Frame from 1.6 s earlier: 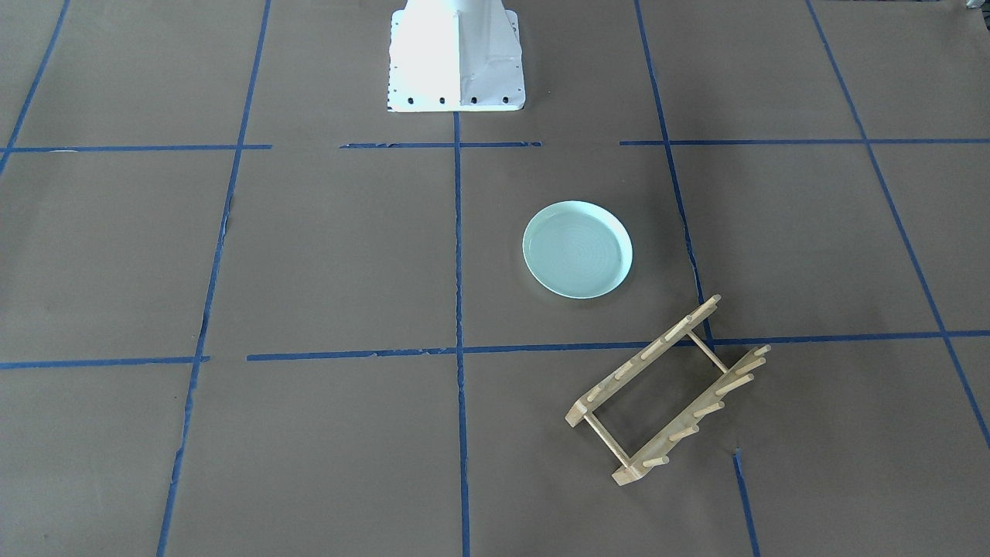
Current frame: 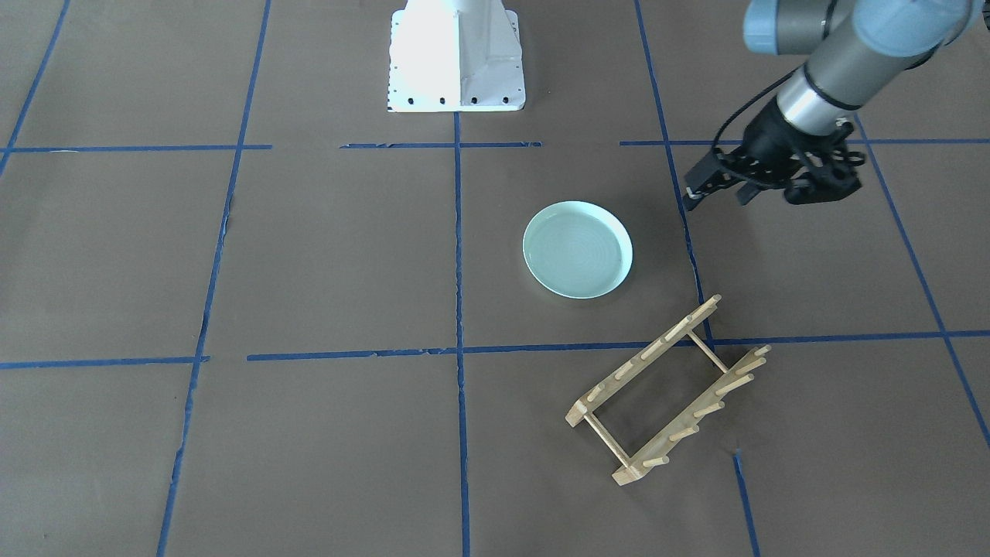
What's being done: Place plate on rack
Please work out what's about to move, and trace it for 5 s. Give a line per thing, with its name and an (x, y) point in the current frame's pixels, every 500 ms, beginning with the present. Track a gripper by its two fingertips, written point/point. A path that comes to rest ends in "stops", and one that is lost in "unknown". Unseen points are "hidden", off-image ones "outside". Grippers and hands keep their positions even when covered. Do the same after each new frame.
light green plate: (577, 249) (577, 249) (577, 249) (577, 249) (577, 249) (587, 255) (607, 268) (627, 281) (662, 332) (698, 385) (699, 402)
robot's left gripper: (740, 203)/(690, 207) (607, 231)/(555, 241) (561, 260)/(512, 268) (549, 266)/(517, 271) (535, 265)/(528, 266) (526, 255)/(524, 255) (530, 234)/(528, 234) (589, 256)/(588, 256) (686, 334)/(686, 333) (725, 378)/(725, 377) (688, 377)/(688, 377)

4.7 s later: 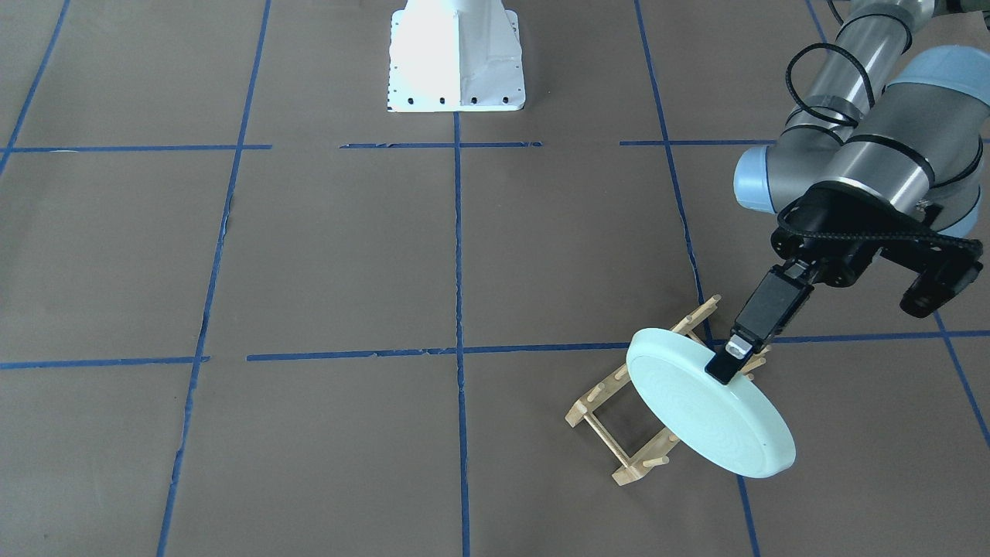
light green plate: (710, 402) (695, 402) (679, 402) (664, 402) (653, 407) (645, 412) stops
robot's left gripper: (714, 380)/(714, 379) (680, 377)/(680, 376) (656, 377)/(655, 376) (659, 388)/(659, 388) (660, 388)/(654, 386) (700, 374)/(681, 367) (863, 319)/(822, 312) outside outside outside outside

